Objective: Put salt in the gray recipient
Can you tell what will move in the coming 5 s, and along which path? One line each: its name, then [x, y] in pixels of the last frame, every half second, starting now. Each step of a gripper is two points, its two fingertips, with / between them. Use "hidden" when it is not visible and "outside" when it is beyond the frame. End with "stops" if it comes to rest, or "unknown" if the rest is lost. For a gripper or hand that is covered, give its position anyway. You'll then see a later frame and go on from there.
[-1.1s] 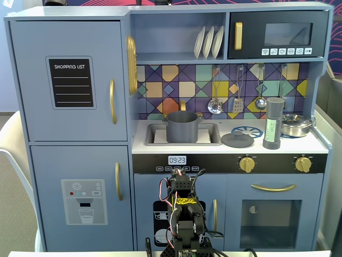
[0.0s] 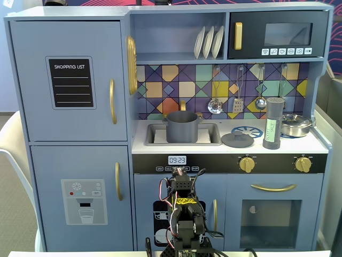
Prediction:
gray salt shaker with green label: [274, 123] [274, 123] [274, 123] [273, 121] [272, 119] [271, 117] [232, 102] [184, 83] [170, 90] [165, 80] [167, 81]
black robot gripper: [180, 173]/[183, 173] [214, 147]/[224, 154] [247, 124]/[262, 126] [257, 118]/[272, 118] [262, 117]/[276, 116] [267, 116]/[280, 114] [230, 104]/[242, 98] [184, 89]/[193, 77] [168, 95]/[176, 83] [163, 86]/[173, 73] [165, 86]/[176, 72]

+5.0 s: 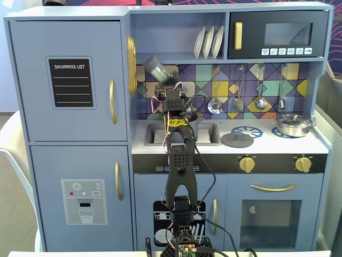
gray salt shaker with green label: [167, 81] [204, 88] [255, 77] [265, 105] [266, 112] [268, 118] [270, 123] stops
black robot gripper: [165, 86]/[176, 72] [201, 92]/[211, 83] [250, 78]/[263, 76] [260, 101]/[277, 97] [262, 109]/[278, 105] [264, 114]/[280, 111] [266, 119]/[282, 116] [265, 121]/[282, 118] [248, 126]/[264, 125] [185, 147]/[193, 147] [183, 172]/[186, 172]

